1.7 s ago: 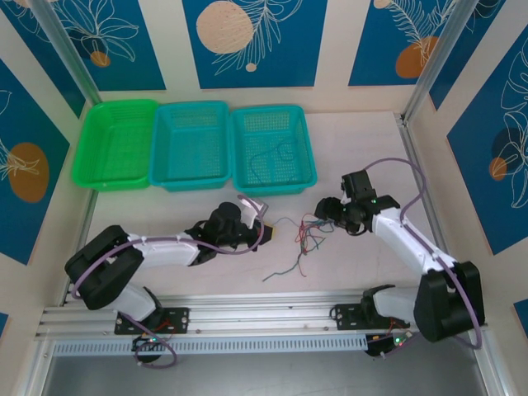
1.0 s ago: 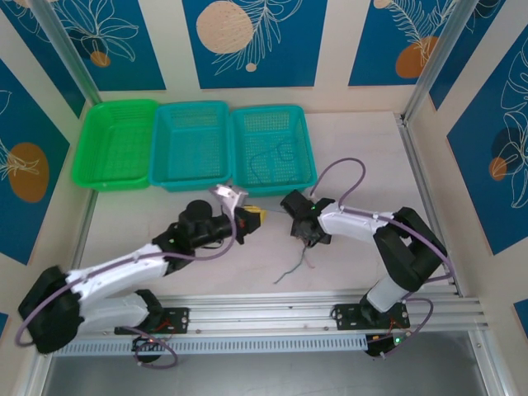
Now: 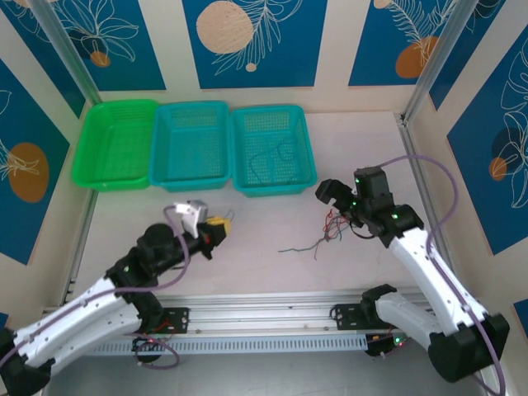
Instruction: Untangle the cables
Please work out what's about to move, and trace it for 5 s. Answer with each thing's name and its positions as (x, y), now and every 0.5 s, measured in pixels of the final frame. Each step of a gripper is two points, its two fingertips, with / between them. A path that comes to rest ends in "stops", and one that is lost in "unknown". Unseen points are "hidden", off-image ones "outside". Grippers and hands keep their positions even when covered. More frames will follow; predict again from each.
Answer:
blue cable: (227, 218) (239, 200) (252, 183) (264, 165) stops
blue cable: (343, 224) (343, 224) (344, 224) (344, 224) (333, 198) (315, 183) (277, 203) (278, 203) (274, 206) (270, 210) (270, 210)
red cable with curled end: (333, 220) (333, 220) (333, 220) (333, 220) (318, 211) (301, 209) (282, 228) (281, 229) (271, 230) (260, 231) (260, 233)
thin red cable: (328, 233) (328, 233) (328, 233) (328, 233) (324, 209) (313, 192) (285, 207) stops
green cable: (323, 236) (323, 236) (323, 236) (323, 236) (320, 223) (312, 216) (287, 231) (288, 232) (277, 236) (262, 241) (265, 237)
robot's left gripper: (229, 221)/(229, 221) (265, 127)/(265, 127) (258, 133)/(283, 134) (271, 153)/(296, 171) (260, 191)/(284, 210) (272, 201)/(285, 228) (268, 215)/(272, 225) (252, 207)/(258, 222) (267, 208)/(271, 218) (267, 209)/(267, 209) (264, 208)/(264, 208)
robot's right gripper: (322, 191)/(345, 206) (328, 189)/(351, 203) (334, 194)/(357, 211) (335, 200)/(355, 221) (344, 209)/(345, 209) (298, 197)/(299, 196) (280, 215)/(280, 215) (283, 213)/(283, 213) (279, 217)/(279, 216) (290, 208)/(292, 207) (301, 213)/(314, 214)

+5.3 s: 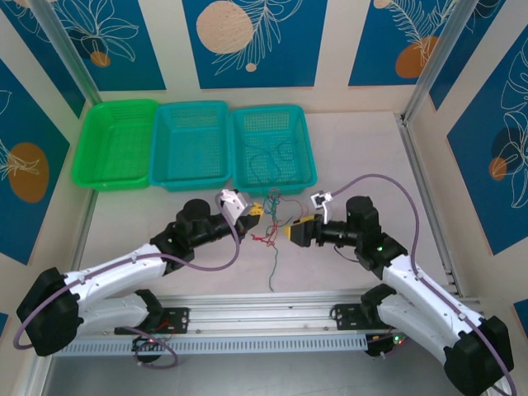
blue cable: (271, 207) (269, 205) (299, 192) (328, 185) (311, 193) (294, 196) (294, 196) (302, 196) (301, 198) stops
red cable with curled end: (266, 234) (267, 230) (297, 217) (324, 210) (310, 216) (298, 222) stops
thin red cable: (284, 210) (272, 207) (303, 193) (334, 190) (317, 196) (300, 196) (301, 196) (309, 196) stops
green cable: (275, 232) (275, 228) (300, 219) (323, 217) (309, 222) (296, 226) (295, 226) (301, 226) stops
robot's left gripper: (264, 209)/(264, 209) (264, 210)/(264, 210) (255, 209)/(255, 209) (211, 205)/(211, 205) (261, 206)/(268, 214) (290, 205)/(295, 214) (291, 209)/(291, 209) (284, 217)/(284, 217) (253, 208)/(253, 208) (249, 202)/(259, 211) (283, 203)/(290, 208)
robot's right gripper: (284, 229)/(294, 223) (265, 233)/(274, 217) (281, 201)/(282, 200) (363, 205)/(363, 206) (304, 206)/(304, 206) (292, 208)/(292, 207) (291, 209)/(292, 209) (306, 202)/(307, 202) (313, 200)/(313, 200) (301, 207)/(302, 207) (307, 201)/(308, 201)

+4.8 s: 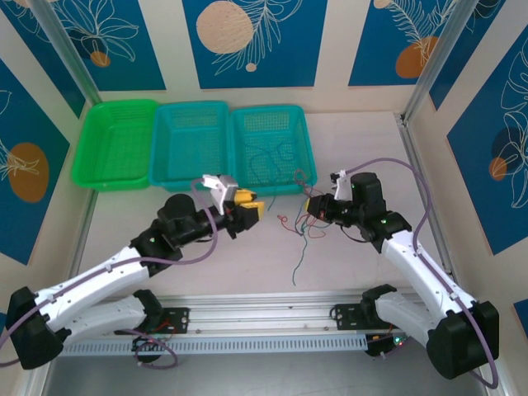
blue cable: (300, 200) (302, 201) (303, 202) (299, 207) (297, 208) (297, 205) (293, 203) (289, 203) stops
red cable with curled end: (297, 222) (299, 222) (300, 223) (302, 225) (301, 226) (296, 227) (286, 229) (279, 231) stops
thin red cable: (309, 199) (311, 200) (313, 200) (312, 206) (307, 210) (305, 206) (304, 200) (300, 196) stops
robot's left gripper: (257, 196)/(264, 204) (294, 206)/(302, 211) (306, 207)/(306, 207) (300, 200)/(300, 200) (259, 142)/(259, 142) (260, 190)/(263, 193) (259, 204)/(265, 210) (275, 181)/(279, 184) (281, 179)/(285, 180) (284, 178)/(290, 182) (281, 187)/(287, 195)
robot's right gripper: (305, 205)/(306, 205) (306, 203)/(307, 203) (308, 205)/(309, 206) (310, 208)/(311, 208) (298, 232)/(299, 231) (304, 218)/(305, 218) (299, 204)/(299, 204) (294, 208)/(294, 208) (293, 208)/(293, 208) (287, 207)/(288, 208) (288, 205)/(288, 205)

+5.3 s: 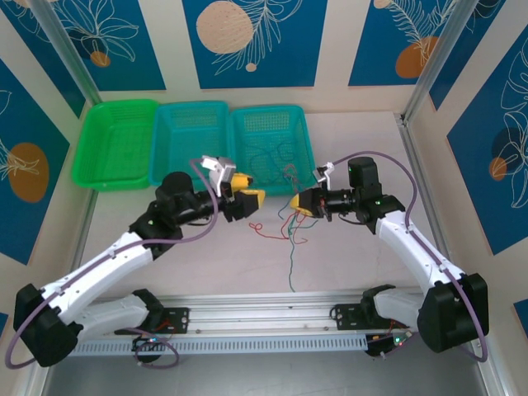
blue cable: (290, 198) (288, 205) (286, 211) (284, 218) (283, 224) (285, 237) (281, 240) (276, 236) (277, 229) stops
red cable with curled end: (277, 229) (279, 233) (282, 237) (286, 241) (290, 245) (291, 261) (278, 260) (267, 255) (268, 249) stops
thin red cable: (298, 194) (293, 204) (291, 213) (294, 218) (296, 223) (303, 233) (303, 232) (300, 231) (294, 225) stops
green cable: (294, 229) (294, 233) (294, 236) (293, 236) (291, 235) (295, 251) (287, 253) (281, 250) (280, 247) (285, 245) (285, 245)
robot's left gripper: (253, 180)/(264, 192) (261, 186)/(262, 187) (257, 200)/(257, 200) (265, 221)/(265, 221) (250, 217)/(250, 217) (255, 229)/(256, 230) (250, 222)/(250, 223) (252, 210)/(252, 211) stops
robot's right gripper: (290, 204)/(291, 205) (286, 210)/(286, 210) (293, 229)/(296, 231) (292, 223)/(308, 227) (311, 211)/(337, 219) (266, 219)/(287, 216) (266, 225)/(276, 226) (271, 224)/(283, 224) (281, 233)/(289, 233) (286, 228)/(294, 230) (286, 228)/(291, 229)

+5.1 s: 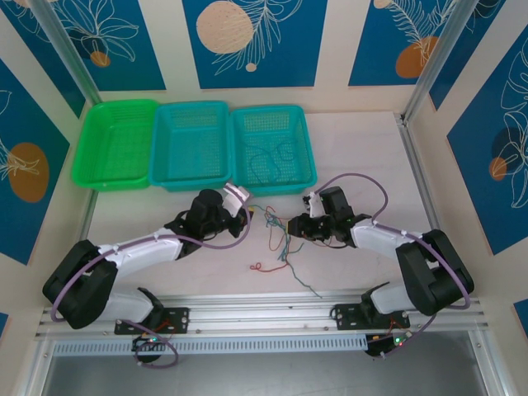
blue cable: (279, 230) (278, 230) (285, 228) (312, 223) (320, 213) (293, 165) (279, 152) (276, 154) (274, 156) stops
red cable with curled end: (271, 251) (271, 251) (279, 246) (275, 237) (269, 233) stops
thin red cable: (297, 226) (296, 226) (290, 218) (280, 211) (277, 211) stops
green cable: (285, 245) (285, 245) (279, 233) (262, 221) (252, 221) stops
robot's left gripper: (252, 209)/(253, 209) (252, 209)/(253, 209) (247, 206)/(248, 207) (200, 205)/(201, 205) (196, 210)/(212, 211) (208, 193)/(227, 197) (209, 209)/(228, 208) (201, 220)/(222, 217) (239, 235)/(257, 240) (248, 235)/(269, 237) (241, 231)/(263, 228)
robot's right gripper: (286, 229)/(291, 230) (286, 232)/(290, 233) (292, 230)/(292, 231) (327, 227)/(328, 228) (336, 217)/(336, 217) (308, 168)/(308, 169) (285, 137)/(299, 143) (285, 207)/(299, 206) (286, 237)/(303, 235) (293, 243)/(293, 243) (284, 232)/(295, 230)

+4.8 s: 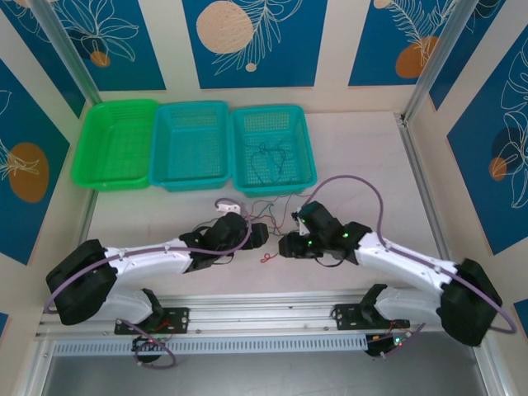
red cable with curled end: (269, 233) (269, 233) (267, 233) (280, 235) (293, 230) (304, 214) (265, 180) (225, 147) (198, 160) stops
thin red cable: (275, 210) (275, 210) (269, 211) (269, 229) (267, 235) (263, 223) stops
green cable: (252, 223) (252, 223) (248, 223) (253, 233) (257, 236) (257, 229) stops
robot's left gripper: (242, 231)/(264, 229) (233, 229)/(255, 227) (217, 230)/(241, 225) (220, 224)/(243, 218) (222, 223)/(236, 218) (204, 217)/(223, 211) (199, 202)/(219, 198) (181, 193)/(208, 194) (181, 207)/(209, 208) (202, 209)/(227, 209) (229, 215)/(253, 215)
robot's right gripper: (281, 249)/(291, 248) (274, 217)/(281, 215) (275, 223)/(275, 222) (271, 225)/(271, 225) (303, 208)/(303, 208) (313, 203)/(314, 203) (289, 194)/(289, 194) (235, 134)/(235, 134) (204, 134)/(213, 133) (259, 138)/(270, 134) (309, 196)/(326, 192)

